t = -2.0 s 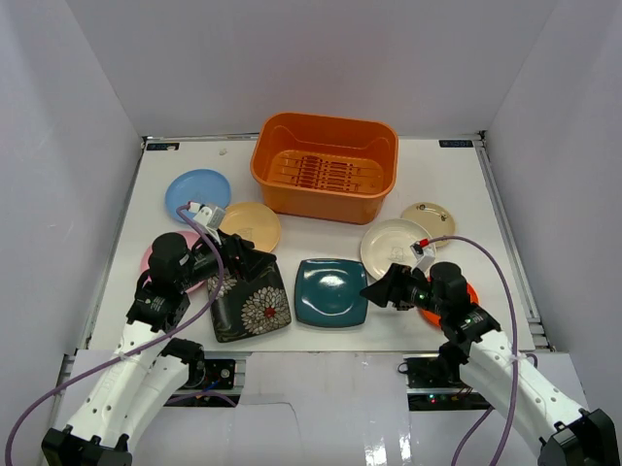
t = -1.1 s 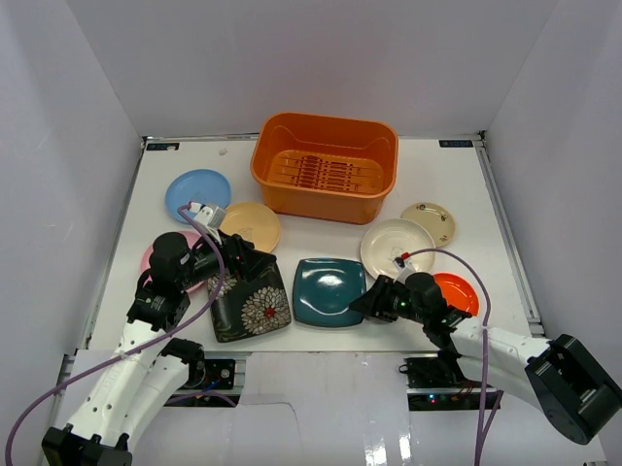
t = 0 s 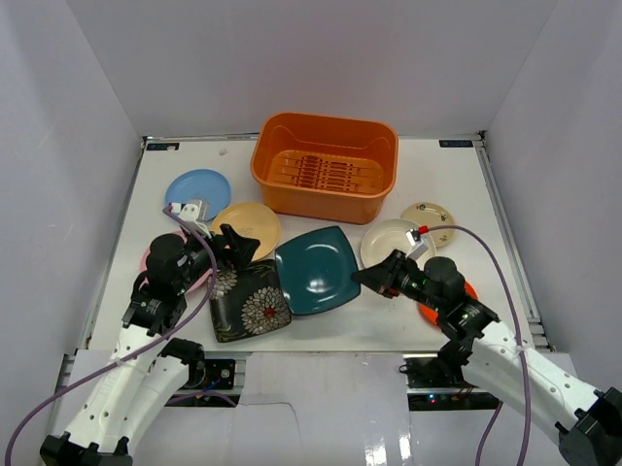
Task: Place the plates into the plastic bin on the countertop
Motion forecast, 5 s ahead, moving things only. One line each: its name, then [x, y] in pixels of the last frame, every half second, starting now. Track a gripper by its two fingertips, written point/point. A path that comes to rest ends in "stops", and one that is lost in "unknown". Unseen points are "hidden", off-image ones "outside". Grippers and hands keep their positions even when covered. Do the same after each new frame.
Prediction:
teal square plate: [317, 271] [311, 181] [323, 135] [320, 158] [316, 169] stops
black floral square plate: [249, 301] [249, 301] [249, 301] [249, 301] [249, 301] [249, 301] [249, 301] [252, 302] [273, 310] [318, 228] [331, 149]
robot's left gripper: [232, 237]/[259, 240] [225, 237]/[252, 238] [236, 241]/[262, 244] [239, 242]/[265, 246] [239, 242]/[265, 246] [239, 242]/[265, 245] [229, 244]/[257, 241] [224, 260]/[251, 251] [222, 257]/[250, 247] [223, 265]/[244, 247] [221, 271]/[239, 251]
robot's right gripper: [353, 274]/[353, 274] [350, 191]/[350, 191] [353, 137]/[353, 137] [348, 162]/[348, 162] [336, 149]/[351, 159] [329, 149]/[355, 154] [299, 288]/[314, 283] [275, 306]/[282, 306] [293, 312]/[293, 312] [347, 252]/[348, 252] [361, 148]/[362, 149]

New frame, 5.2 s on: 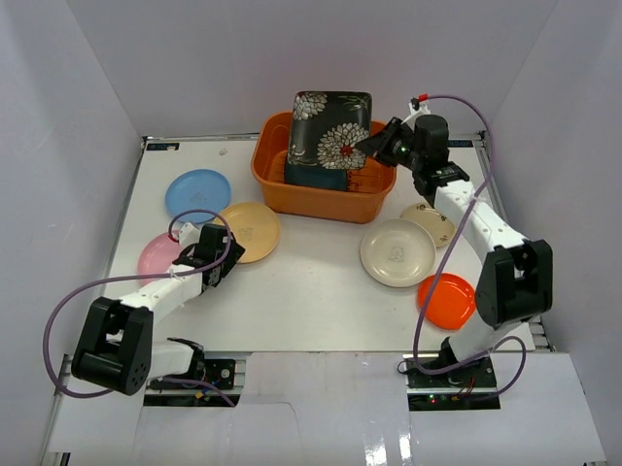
black floral square plate: [329, 130] [325, 150] [326, 161] [328, 169] stops
yellow round plate: [246, 232] [247, 231] [254, 227] [255, 186] [276, 144] [302, 141] [329, 164] stops
robot's left gripper: [221, 271]/[237, 251] [226, 259]/[235, 249] [229, 251]/[229, 251] [222, 205]/[222, 205] [243, 160]/[243, 160] [291, 137]/[291, 137] [299, 163]/[309, 160] [272, 139]/[302, 132] [221, 245]/[249, 235] [199, 283]/[226, 272] [194, 269]/[219, 261]
robot's right gripper: [357, 144]/[358, 144] [350, 157]/[350, 157] [349, 168]/[351, 169] [333, 169]/[357, 177] [335, 124]/[360, 130] [374, 159]/[375, 160] [379, 202]/[381, 201] [364, 255]/[383, 251] [358, 279]/[378, 272] [365, 279]/[373, 276] [362, 272]/[362, 272]

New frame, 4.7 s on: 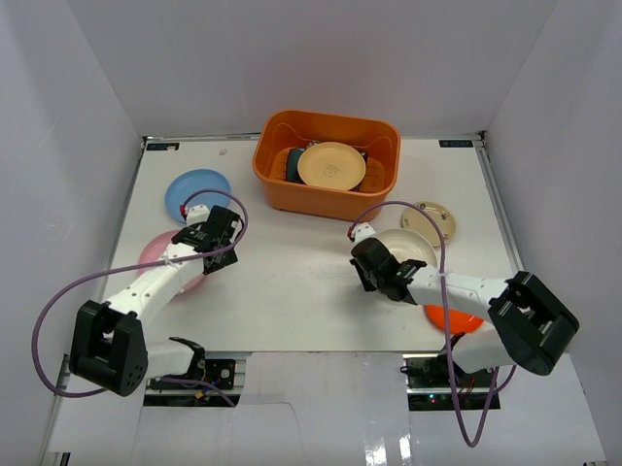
cream round plate: [401, 258] [388, 252] [356, 199] [331, 142] [324, 154] [323, 167] [330, 167] stops
pink round plate: [173, 262] [176, 263] [172, 275] [188, 278] [201, 264] [217, 215] [282, 149] [326, 141] [330, 161] stops
robot's left gripper: [193, 271]/[220, 261] [192, 266]/[213, 259] [207, 261]/[207, 261] [220, 257]/[220, 257] [231, 245]/[231, 245] [246, 197]/[246, 197] [314, 138]/[314, 138] [356, 156]/[356, 156] [352, 159]/[370, 171] [319, 130]/[350, 138] [175, 222]/[194, 201]
robot's right gripper: [366, 276]/[367, 275] [356, 263]/[356, 263] [333, 220]/[333, 220] [301, 156]/[301, 156] [296, 161]/[296, 161] [296, 166]/[311, 157] [367, 183]/[367, 183] [380, 225]/[380, 225] [387, 230]/[387, 230] [386, 233]/[386, 233] [375, 242]/[376, 241]

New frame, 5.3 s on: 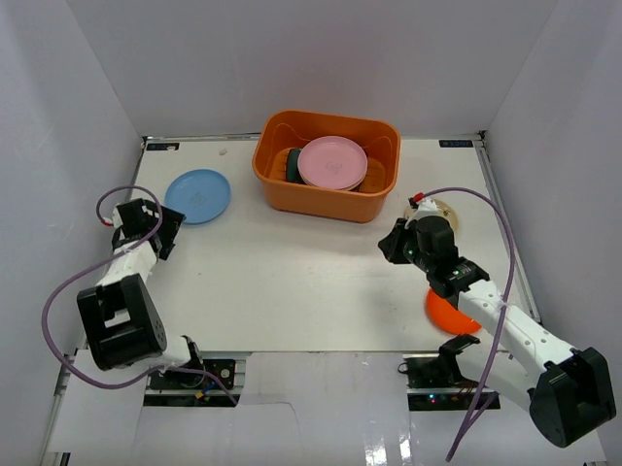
blue round plate: [197, 196] [198, 195] [200, 181] [219, 123] [312, 120] [329, 147] [331, 159] stops
small beige patterned plate: [431, 220] [431, 220] [431, 220] [430, 219] [436, 200] [417, 149] [376, 136] [330, 159] [329, 164] stops
robot's left gripper: [173, 242]/[183, 217] [183, 223]/[186, 212] [187, 216]/[187, 216] [196, 149]/[196, 149] [289, 138]/[289, 138] [299, 153]/[299, 153] [293, 145]/[318, 138] [289, 160]/[312, 158] [351, 269]/[375, 274] [409, 301]/[426, 307] [436, 299]/[436, 299]
robot's right gripper: [379, 243]/[381, 243] [410, 232]/[420, 238] [448, 230]/[457, 243] [446, 227]/[449, 234] [450, 221]/[450, 221] [464, 163]/[464, 163] [387, 133]/[387, 133] [352, 154]/[354, 155] [360, 134]/[373, 136] [429, 149]/[442, 147] [403, 195]/[415, 194]

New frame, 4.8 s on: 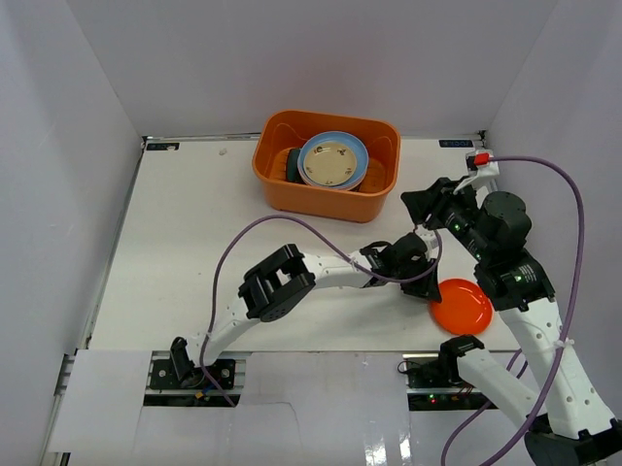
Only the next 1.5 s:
small orange plate: [461, 307] [425, 282] [329, 123] [329, 150]
robot's left gripper: [433, 299]/[440, 301] [398, 270]/[398, 270] [302, 125]/[302, 125] [297, 164]/[315, 157]
robot's right gripper: [403, 193]/[414, 192] [412, 192]/[427, 189] [398, 179]/[411, 177] [387, 186]/[401, 185]

